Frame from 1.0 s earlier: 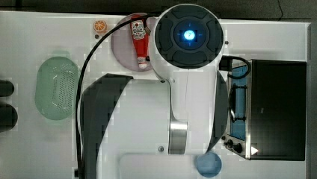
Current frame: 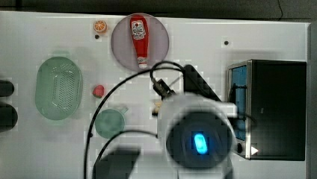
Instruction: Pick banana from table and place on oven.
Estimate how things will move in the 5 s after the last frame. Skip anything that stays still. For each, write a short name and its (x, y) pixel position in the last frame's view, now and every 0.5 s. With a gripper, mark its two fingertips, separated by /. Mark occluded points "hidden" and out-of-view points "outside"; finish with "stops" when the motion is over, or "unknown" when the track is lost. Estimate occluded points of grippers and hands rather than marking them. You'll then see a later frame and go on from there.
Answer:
peeled toy banana: (165, 107) (165, 107) (165, 107) (165, 109) (165, 110) (167, 115) (177, 115) (197, 108) hidden (274, 137) (272, 144)
gripper: (186, 117)/(165, 91) (179, 120)/(164, 102) (180, 113)/(166, 97) (176, 113)/(165, 99) (170, 108)/(165, 102) (172, 112)/(166, 105) (180, 109)/(172, 98) (197, 101)/(188, 88) (248, 108)/(240, 99) (299, 135)/(287, 124) (309, 136)/(286, 118)

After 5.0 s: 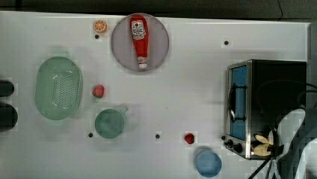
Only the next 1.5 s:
gripper: (310, 138)/(287, 119) (304, 119)/(278, 101) (230, 120)/(204, 96) (172, 131)/(140, 101)

